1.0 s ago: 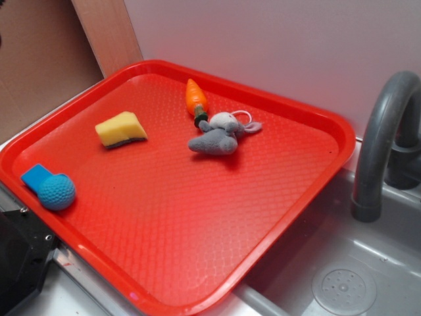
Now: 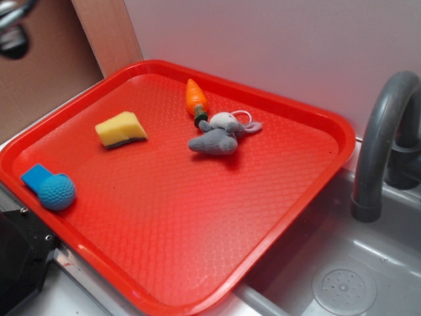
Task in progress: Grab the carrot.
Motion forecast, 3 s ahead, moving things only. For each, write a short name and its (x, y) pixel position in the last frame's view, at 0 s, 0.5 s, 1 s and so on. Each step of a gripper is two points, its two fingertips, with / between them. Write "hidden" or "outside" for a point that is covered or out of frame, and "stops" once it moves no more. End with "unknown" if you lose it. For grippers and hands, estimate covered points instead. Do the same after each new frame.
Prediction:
orange toy carrot: (197, 103) (197, 103) (197, 103) (197, 103) (197, 103) (194, 104) (168, 83)
robot's right gripper: outside/(18, 50) (68, 38)/(110, 35) (118, 62)/(163, 55) (161, 89)/(206, 78) (178, 114)/(221, 109) (189, 116)/(220, 114) (165, 102)/(198, 105)

